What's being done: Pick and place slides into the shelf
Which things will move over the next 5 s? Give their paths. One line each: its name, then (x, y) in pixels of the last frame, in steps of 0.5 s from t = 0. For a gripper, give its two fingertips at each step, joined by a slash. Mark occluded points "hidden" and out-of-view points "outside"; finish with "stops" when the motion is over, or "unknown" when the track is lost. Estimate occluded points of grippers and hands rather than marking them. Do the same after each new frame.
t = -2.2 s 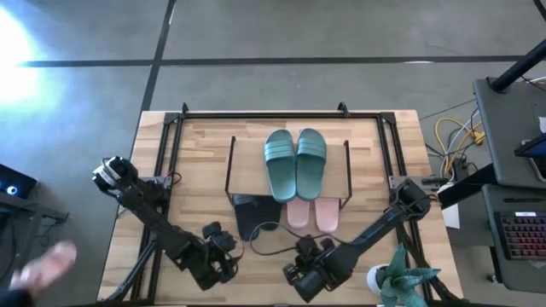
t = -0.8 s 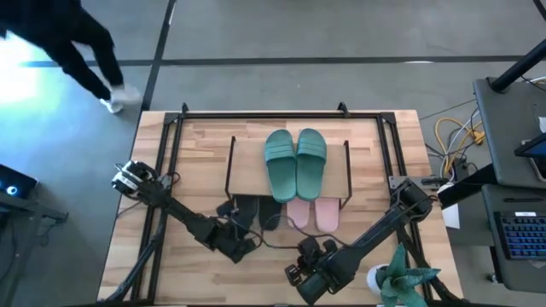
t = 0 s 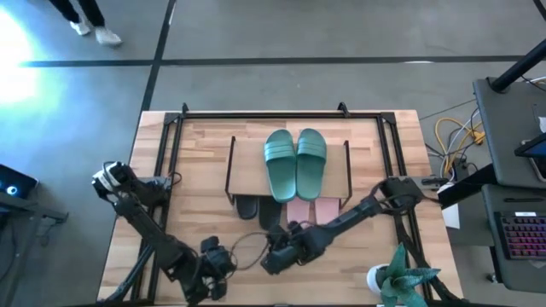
black slide: (270, 200) (270, 190) stops
pink slide: (326, 206) (326, 206) (326, 206) (326, 206) (326, 206) (325, 196) stops
robot's left gripper: (238, 269)/(238, 269) (235, 276)/(235, 276) (235, 273)/(235, 274) (235, 271)/(235, 272) (235, 270)/(236, 271) (236, 271)/(236, 272) (240, 272)/(241, 273) (243, 260)/(243, 261) (243, 218)/(243, 218) (231, 165)/(231, 166) (219, 168)/(219, 169)
robot's right gripper: (270, 246)/(271, 245) (268, 222)/(269, 221) (290, 241)/(291, 240) (291, 221)/(292, 220) (321, 243)/(322, 242) (321, 222)/(322, 221) (316, 247)/(317, 247) (304, 252)/(305, 251) (313, 226)/(313, 226) (339, 176)/(339, 176) (361, 164)/(361, 164)

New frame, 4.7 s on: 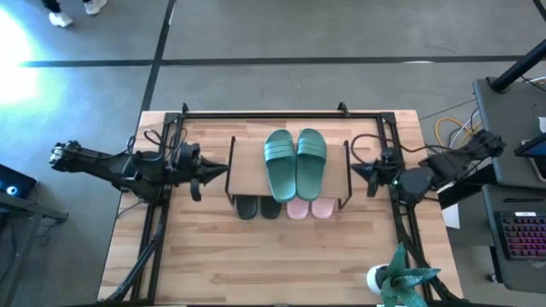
robot's left gripper: (225, 165)/(225, 166) (215, 164)/(215, 164) (199, 156)/(199, 156) (198, 153)/(198, 153) (205, 181)/(205, 181) (214, 190)/(214, 190) stops
robot's right gripper: (350, 167)/(350, 167) (364, 156)/(364, 156) (367, 149)/(367, 149) (356, 162)/(356, 162) (367, 169)/(367, 169) (356, 183)/(356, 183) (351, 181)/(351, 181) (352, 181)/(352, 180) (354, 176)/(354, 176) (351, 178)/(351, 178) (351, 172)/(351, 172)

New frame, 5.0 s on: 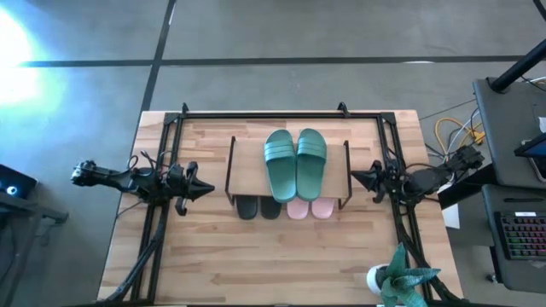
robot's right gripper: (351, 172)/(351, 172) (348, 183)/(348, 183) (348, 190)/(348, 190) stops

